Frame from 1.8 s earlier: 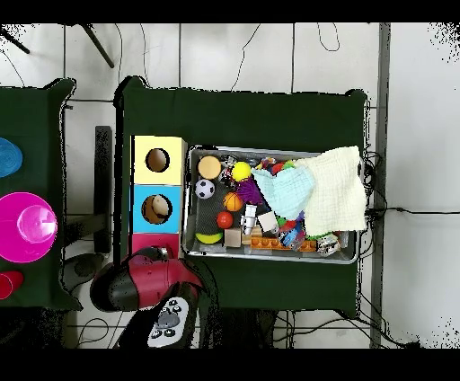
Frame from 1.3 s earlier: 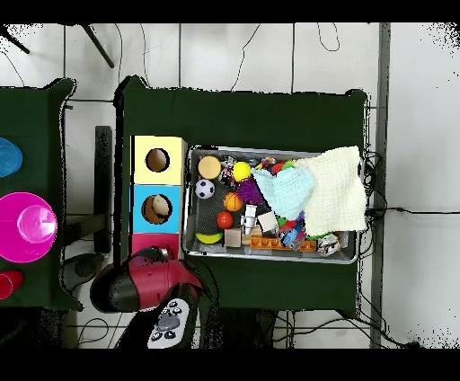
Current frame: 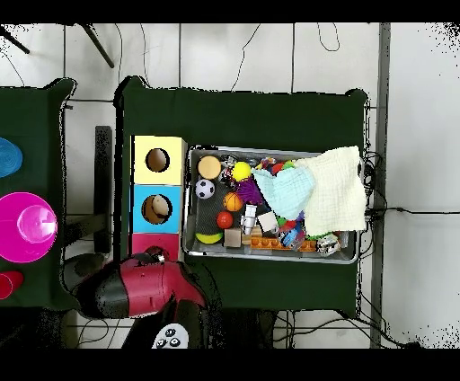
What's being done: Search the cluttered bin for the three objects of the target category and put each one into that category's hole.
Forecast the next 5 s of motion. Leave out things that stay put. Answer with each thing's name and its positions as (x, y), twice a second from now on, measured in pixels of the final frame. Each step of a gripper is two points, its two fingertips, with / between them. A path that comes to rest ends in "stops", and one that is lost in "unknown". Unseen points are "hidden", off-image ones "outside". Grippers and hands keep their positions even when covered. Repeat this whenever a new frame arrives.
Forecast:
gripper: (161, 253)/(161, 253) (164, 257)/(164, 257) (177, 245)/(177, 245) (192, 235)/(192, 235) (203, 221)/(203, 221) (218, 208)/(218, 208) (229, 201)/(229, 201) (237, 193)/(237, 193) (248, 188)/(248, 188) (258, 181)/(258, 181) (262, 175)/(262, 175)

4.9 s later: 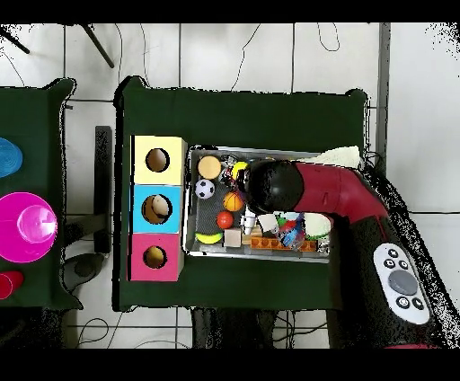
gripper: (261, 176)/(261, 176) (264, 169)/(264, 169) (274, 160)/(274, 160) (284, 150)/(284, 150) (295, 140)/(295, 140) (306, 132)/(306, 132) (323, 129)/(323, 129) (319, 131)/(331, 128) (317, 131)/(333, 127) (315, 133)/(331, 129) (307, 143)/(322, 139)

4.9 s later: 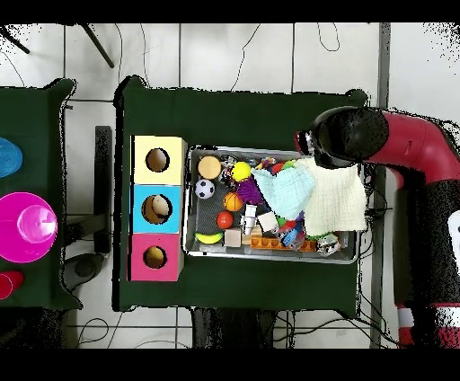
gripper: (308, 141)/(324, 137) (305, 152)/(320, 148) (311, 151)/(326, 146) (308, 155)/(323, 151) (302, 162)/(315, 158) (299, 166)/(313, 162) (305, 166)/(319, 161) (313, 171)/(327, 167) (317, 185)/(331, 181) (312, 194)/(325, 189) (303, 191)/(316, 187)

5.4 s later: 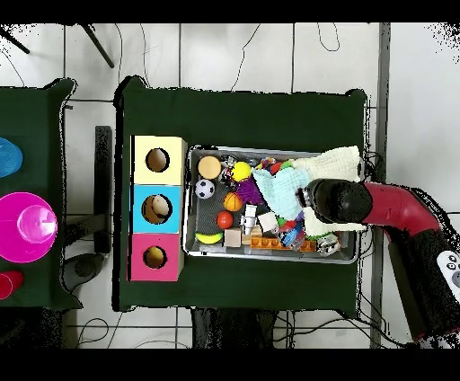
gripper: (302, 191)/(316, 187) (304, 191)/(317, 186) (307, 188)/(321, 183) (302, 184)/(315, 179) (295, 183)/(309, 178) (298, 186)/(311, 181) (307, 180)/(321, 175) (312, 173)/(326, 169) (308, 175)/(323, 170) (303, 175)/(316, 171) (299, 176)/(312, 171)

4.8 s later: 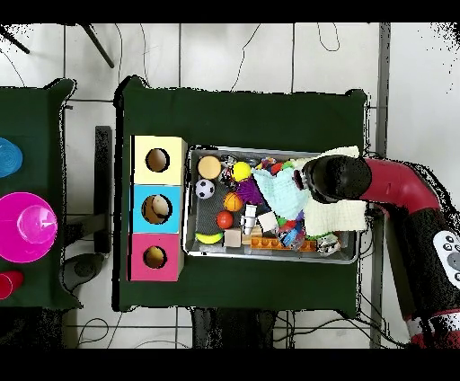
gripper: (300, 176)/(314, 171) (298, 175)/(311, 170) (300, 173)/(313, 169) (303, 170)/(316, 165) (308, 165)/(321, 161) (309, 171)/(322, 167) (316, 178)/(330, 174) (318, 178)/(331, 174) (317, 181)/(330, 176) (317, 182)/(331, 178) (315, 184)/(328, 180)

